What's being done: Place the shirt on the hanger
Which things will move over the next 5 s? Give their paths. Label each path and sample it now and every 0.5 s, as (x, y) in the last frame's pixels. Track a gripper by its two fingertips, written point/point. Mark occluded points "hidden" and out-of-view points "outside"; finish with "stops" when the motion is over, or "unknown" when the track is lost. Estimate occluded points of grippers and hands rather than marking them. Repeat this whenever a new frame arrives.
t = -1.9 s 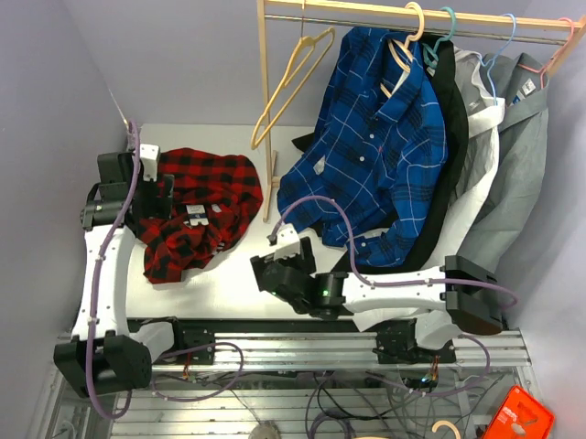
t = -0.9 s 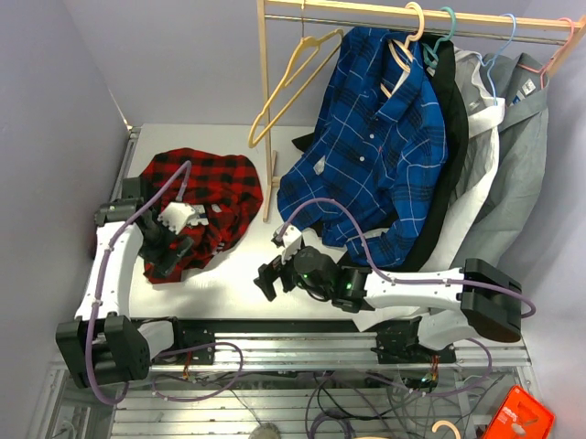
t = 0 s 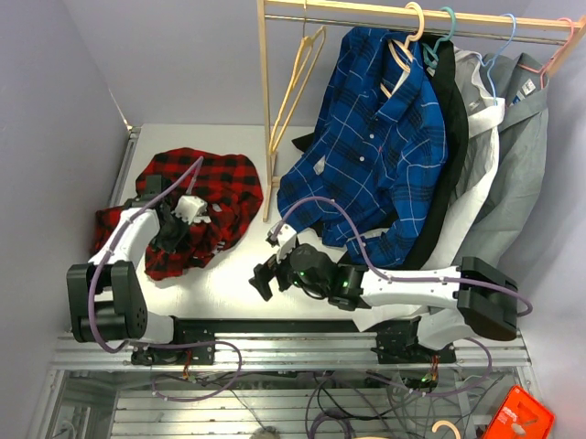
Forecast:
red and black plaid shirt: (188, 211) (191, 206) (191, 208) (190, 211) (190, 212) (192, 213) (196, 214) stops
robot's left gripper: (172, 250)/(172, 250) (170, 210)/(170, 210) (163, 219)/(163, 219) (164, 229)/(164, 229) (164, 230)/(164, 230) (165, 231)/(165, 231) (182, 192)/(203, 210) (204, 185)/(222, 199) (207, 198)/(219, 207) (208, 202)/(219, 213) (205, 210)/(212, 216)
robot's right gripper: (250, 279)/(274, 256) (264, 262)/(286, 238) (259, 233)/(280, 210) (220, 221)/(227, 192) (214, 229)/(216, 206) (222, 220)/(222, 219) (258, 181)/(259, 180) (269, 185)/(270, 184) stops

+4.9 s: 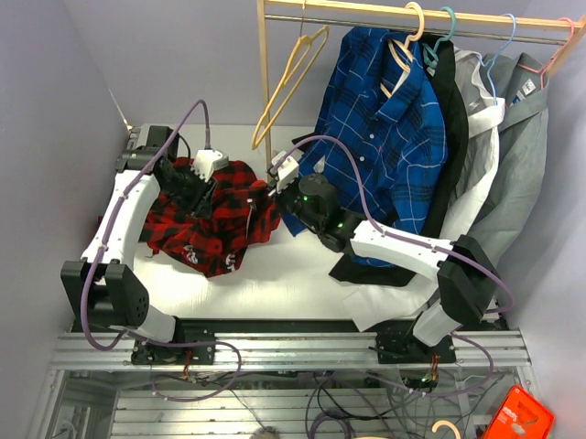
yellow plastic hanger: (293, 77) (294, 77) (296, 77) (297, 77) (298, 78) (291, 75) (289, 80) (288, 77) (293, 79) (289, 76) (284, 69)
robot's left gripper: (206, 210)/(212, 216) (210, 216)/(210, 216) (177, 182)/(177, 182) (162, 188)/(162, 188) (159, 189)/(159, 189) (158, 189)/(158, 189) (159, 191)/(159, 191) stops
robot's right gripper: (267, 188)/(268, 187) (267, 191)/(268, 190) (260, 197)/(264, 193) (267, 164)/(299, 146) (265, 97)/(305, 100) (282, 99)/(284, 99) (268, 90)/(309, 95) (281, 53)/(316, 77) (254, 77)/(287, 97) (236, 89)/(267, 108) (247, 93)/(253, 97)

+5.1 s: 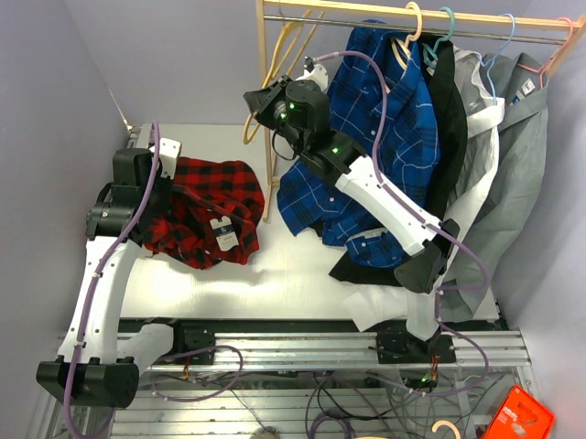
yellow plastic hanger: (283, 66) (292, 69) (300, 102) (289, 191) (279, 255) (269, 261) (248, 249) (235, 243) (224, 243) (217, 238) (214, 237)
robot's left gripper: (158, 195)/(158, 195) (158, 195)/(158, 195) (156, 195)/(156, 195) (179, 182)/(179, 182) (183, 173)/(183, 173) (185, 173)/(185, 173) (182, 195)/(182, 195) (192, 210)/(192, 210) (198, 228)/(198, 228) (203, 244)/(203, 244) (183, 230)/(191, 242)
robot's right gripper: (249, 96)/(250, 97) (259, 102)/(261, 103) (283, 142)/(285, 143) (298, 248)/(298, 247) (325, 314)/(322, 313) (302, 311)/(301, 310) (281, 289)/(280, 289) (262, 280)/(261, 280) (243, 277)/(243, 278) (236, 275)/(236, 275) (236, 268)/(235, 268)

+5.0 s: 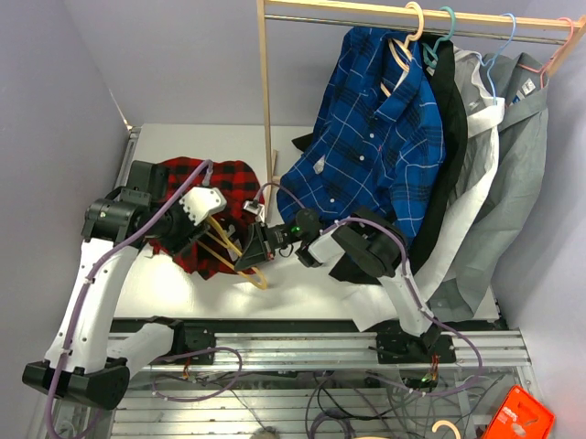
red and black plaid shirt: (197, 215) (197, 216) (196, 217) (196, 217) (196, 217) (196, 217) (196, 217) (194, 217) (196, 215) (196, 216) (199, 238)
yellow plastic hanger: (214, 237) (216, 241) (218, 241) (220, 239) (220, 239) (220, 241) (221, 242) (220, 235) (219, 212) (217, 206) (213, 233)
robot's left gripper: (182, 228)/(192, 244) (179, 215)/(189, 240) (169, 194)/(173, 218) (184, 213)/(184, 235) (196, 210)/(194, 232) (207, 209)/(204, 230) (213, 233)/(212, 237) (213, 232)/(213, 233) (213, 208)/(213, 209) (215, 205)/(215, 206) (216, 232)/(216, 233)
robot's right gripper: (235, 268)/(234, 268) (236, 271)/(236, 271) (241, 272)/(240, 272) (243, 269)/(243, 269) (243, 269)/(243, 269) (243, 270)/(242, 270) (244, 273)/(244, 273) (253, 261)/(246, 261) (323, 223)/(317, 217) (305, 214)/(302, 216) (295, 193)/(290, 204)

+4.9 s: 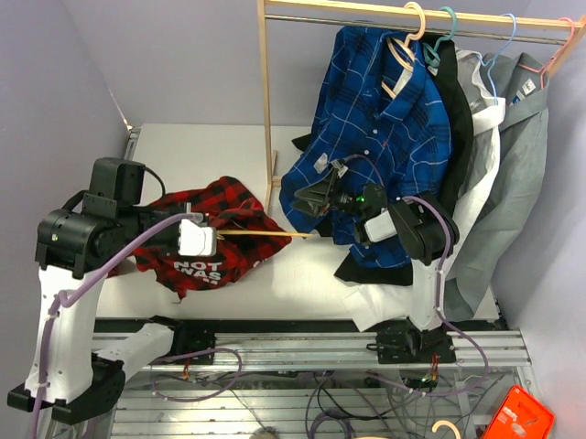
yellow plastic hanger: (213, 232) (211, 235) (208, 234) (208, 233) (203, 233) (195, 222) (185, 215) (183, 211) (195, 214) (208, 217) (213, 216)
robot's left gripper: (216, 230)/(216, 232) (214, 235)/(214, 237) (213, 233)/(213, 235) (212, 232)/(212, 234) (210, 232)/(210, 234) (204, 221)/(203, 223) (195, 219)/(195, 221) (185, 203)/(185, 204) (205, 207)/(205, 209) (216, 215)/(216, 217) (220, 211)/(220, 212)
robot's right gripper: (295, 193)/(291, 204) (281, 205)/(275, 216) (263, 226)/(259, 234) (266, 230)/(266, 230) (276, 219)/(276, 219) (287, 213)/(287, 214) (293, 202)/(292, 202) (297, 192)/(297, 192) (279, 225)/(279, 225) (294, 220)/(298, 205) (320, 236)/(342, 213)

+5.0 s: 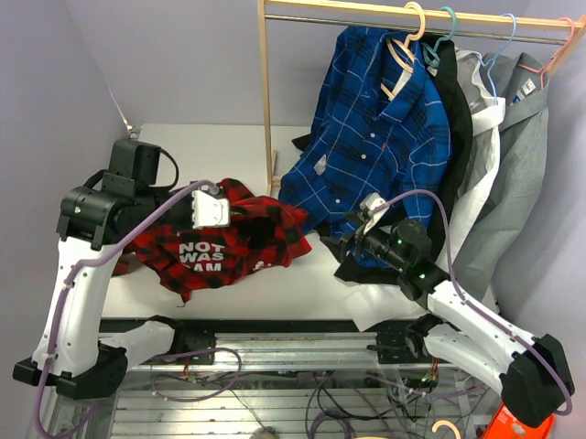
red and black plaid shirt: (211, 238) (208, 239) (209, 239) (209, 240) (208, 240) (206, 240) (207, 240) (206, 239) (216, 239) (238, 240) (257, 241)
yellow plastic hanger: (213, 216) (211, 230) (213, 229) (214, 229) (214, 229) (215, 230) (216, 230) (215, 228) (229, 222) (260, 215) (287, 209)
robot's left gripper: (219, 212)/(219, 214) (215, 227)/(215, 228) (217, 226)/(217, 228) (219, 225)/(219, 227) (218, 225)/(218, 226) (221, 227)/(220, 229) (222, 227)/(221, 229) (221, 225)/(221, 227) (220, 200)/(222, 230) (202, 172)/(208, 212) (175, 185)/(182, 217)
robot's right gripper: (321, 236)/(343, 213) (308, 223)/(318, 189) (300, 245)/(301, 221) (286, 242)/(286, 237) (270, 241)/(270, 239) (255, 249)/(254, 239) (253, 250)/(252, 241) (247, 248)/(246, 244) (246, 237)/(246, 236) (301, 233)/(302, 231) (320, 228)/(320, 227)

